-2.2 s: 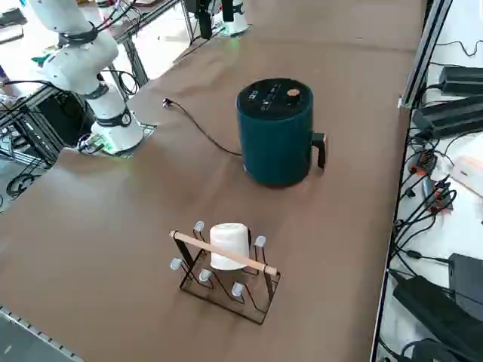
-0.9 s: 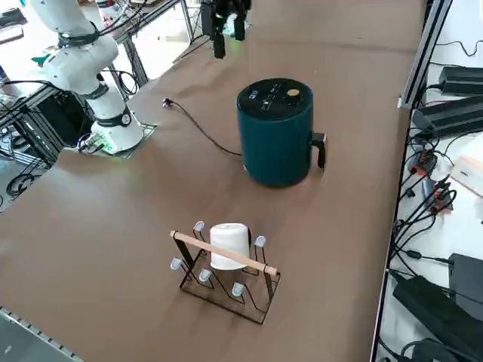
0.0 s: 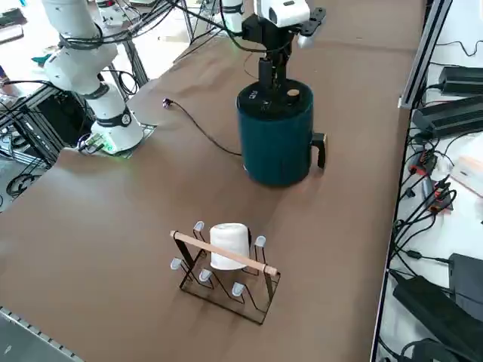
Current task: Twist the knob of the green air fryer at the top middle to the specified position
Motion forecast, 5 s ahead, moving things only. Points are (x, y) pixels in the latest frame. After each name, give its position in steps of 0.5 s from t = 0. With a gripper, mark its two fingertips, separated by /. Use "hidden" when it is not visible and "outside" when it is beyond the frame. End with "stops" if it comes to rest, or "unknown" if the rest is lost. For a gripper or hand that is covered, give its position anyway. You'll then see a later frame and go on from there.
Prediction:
gripper: (270, 100)/(283, 81) (286, 105)/(295, 87) (287, 106)/(296, 88) (289, 106)/(296, 92) (289, 105)/(296, 92) (294, 100)/(299, 88) (294, 101)/(300, 89) (294, 103)/(299, 91) stops

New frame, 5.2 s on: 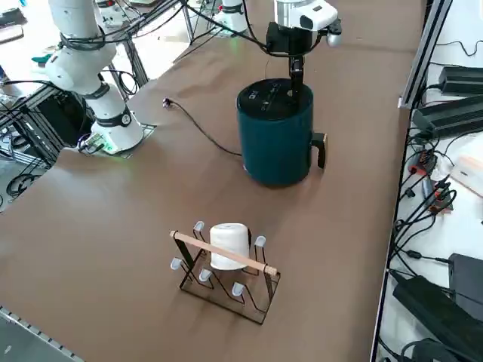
gripper: (297, 102)/(296, 93) (299, 101)/(293, 93) (300, 101)/(291, 94) (301, 100)/(290, 95) (301, 100)/(289, 96) (301, 101)/(288, 97) (301, 101)/(287, 98) (301, 101)/(287, 99) (304, 111)/(280, 106) (308, 112)/(278, 106) (303, 101)/(277, 90)

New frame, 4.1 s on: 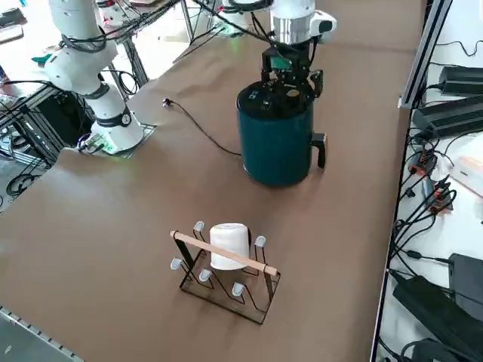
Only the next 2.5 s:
gripper: (306, 114)/(277, 108) (309, 111)/(279, 104) (298, 95)/(275, 82) (277, 67)/(272, 51) (260, 53)/(273, 36) (247, 44)/(267, 26)

